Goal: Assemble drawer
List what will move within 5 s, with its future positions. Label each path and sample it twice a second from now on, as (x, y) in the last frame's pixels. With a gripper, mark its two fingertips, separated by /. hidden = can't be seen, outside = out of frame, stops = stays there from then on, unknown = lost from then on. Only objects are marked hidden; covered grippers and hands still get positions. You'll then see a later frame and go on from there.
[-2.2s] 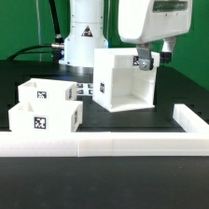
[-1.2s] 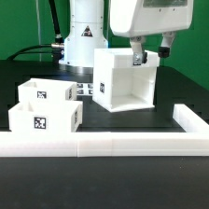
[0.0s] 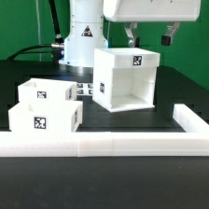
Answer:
white drawer housing: (125, 79) (125, 79) (125, 79) (125, 79) (125, 79) (127, 79) (126, 80) (126, 85) (127, 94) (128, 99) (132, 100)
gripper: (137, 45)/(163, 44) (136, 47)/(162, 45) (133, 46)/(158, 45) (138, 57)/(161, 56) (139, 59)/(157, 58) (147, 59)/(149, 59) (147, 59)/(149, 59) (149, 63)/(151, 63) (152, 69)/(154, 69) (156, 75)/(158, 75) (159, 76)/(161, 76)

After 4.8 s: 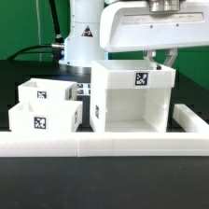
white drawer housing: (131, 101) (133, 99) (134, 97) (139, 96) (146, 96) (152, 96) (162, 98) (168, 101) (171, 103) stops
gripper: (159, 76)/(161, 76) (161, 75)/(163, 75) (168, 75)/(170, 75) (169, 72)/(171, 72) (171, 76)/(173, 75) (169, 74)/(171, 74) (170, 75)/(171, 75) (178, 80)/(180, 80) (181, 83)/(183, 83) (175, 72)/(195, 68) (153, 54)/(182, 45)

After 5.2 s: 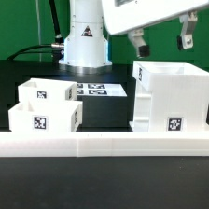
white drawer with knob: (45, 118) (45, 118) (45, 118) (45, 118) (45, 118) (45, 118) (45, 118) (45, 118) (43, 118) (39, 117) (37, 116)
gripper: (148, 55)/(181, 48) (112, 64)/(153, 59) (92, 65)/(133, 60) (47, 85)/(86, 83) (53, 86)/(92, 84) (48, 99)/(86, 100) (42, 103)/(80, 104) (47, 116)/(84, 117) (47, 122)/(82, 123) (62, 122)/(70, 123) (65, 123)/(67, 123)

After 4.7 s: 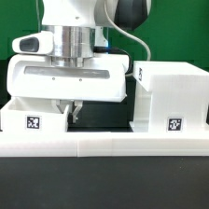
white drawer with knob: (36, 117) (37, 115) (35, 115) (43, 115) (52, 114) (62, 115) (70, 116) (75, 117) (79, 118) (75, 119) (91, 120)
gripper: (65, 123)/(67, 123) (65, 122)/(67, 122) (59, 118)/(62, 118) (62, 118)/(65, 117) (63, 114)/(65, 113) (65, 111)/(66, 110) (63, 110)/(63, 109) (62, 110)/(62, 110) (71, 112)/(71, 111) (67, 113)/(67, 112) (83, 115)/(83, 114)

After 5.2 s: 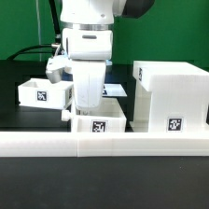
white drawer with knob: (97, 120) (105, 121) (108, 122) (109, 122) (110, 123) (102, 122) (95, 121) (103, 120) (104, 121) (105, 121) (106, 122)
gripper: (84, 115)/(84, 114) (91, 115)/(90, 115) (95, 118)/(95, 117) (97, 118)/(97, 117) (100, 118)/(100, 117) (94, 119)/(94, 118) (87, 118)/(87, 117) (88, 118)/(88, 117) (90, 118)/(90, 118) (94, 118)/(94, 118) (94, 118)/(94, 117)

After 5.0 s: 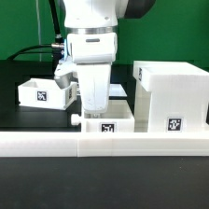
white drawer housing: (172, 104) (172, 104) (172, 104) (172, 104) (173, 104) (173, 104) (173, 104) (173, 104) (170, 104) (165, 104) (166, 104)
white drawer with knob: (106, 122) (107, 123) (115, 122) (120, 123) (125, 124) (126, 124) (126, 124) (126, 124) (124, 124) (120, 124) (121, 124)
gripper: (94, 118)/(94, 117) (95, 118)/(95, 117) (101, 119)/(101, 118) (105, 121)/(105, 120) (112, 121)/(111, 120) (111, 121)/(111, 120) (112, 121)/(111, 120) (111, 121)/(110, 121) (112, 121)/(111, 120) (108, 121)/(108, 120) (110, 121)/(108, 113)

